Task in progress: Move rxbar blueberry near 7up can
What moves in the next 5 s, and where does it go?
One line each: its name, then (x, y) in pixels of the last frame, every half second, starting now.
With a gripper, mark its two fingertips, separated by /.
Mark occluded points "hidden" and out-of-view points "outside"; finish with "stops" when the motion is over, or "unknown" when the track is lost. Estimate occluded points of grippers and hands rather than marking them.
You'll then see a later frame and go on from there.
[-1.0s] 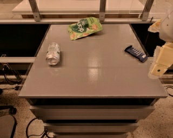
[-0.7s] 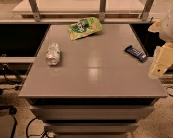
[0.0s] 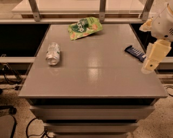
robot gripper: (145, 71)/(140, 29) (135, 70)/(129, 33) (126, 71)/(121, 39) (126, 71)/(122, 41) (126, 70)/(124, 43) (127, 69)/(125, 43) (128, 67)/(128, 42) (129, 66)/(130, 42) (131, 66)/(131, 44) (131, 64)/(131, 45) (130, 61)/(130, 47)

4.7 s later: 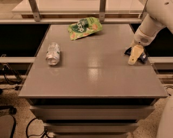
dark blue rxbar blueberry bar: (136, 55) (136, 55) (135, 55) (129, 47) (125, 43) (119, 42) (102, 39) (82, 41) (73, 42) (71, 42) (68, 42)
robot gripper: (131, 63)/(131, 46) (130, 60)/(130, 48) (129, 57)/(128, 49) (124, 50)/(122, 41) (121, 46)/(117, 37) (115, 45)/(111, 35) (99, 43)/(93, 34) (80, 46)/(72, 36) (72, 46)/(64, 37) (70, 46)/(61, 37) (67, 47)/(58, 38)

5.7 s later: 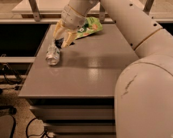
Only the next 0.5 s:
dark blue rxbar blueberry bar: (64, 43) (62, 57)
silver 7up can: (53, 54) (41, 57)
robot gripper: (64, 47)/(55, 39) (71, 52)/(50, 30)

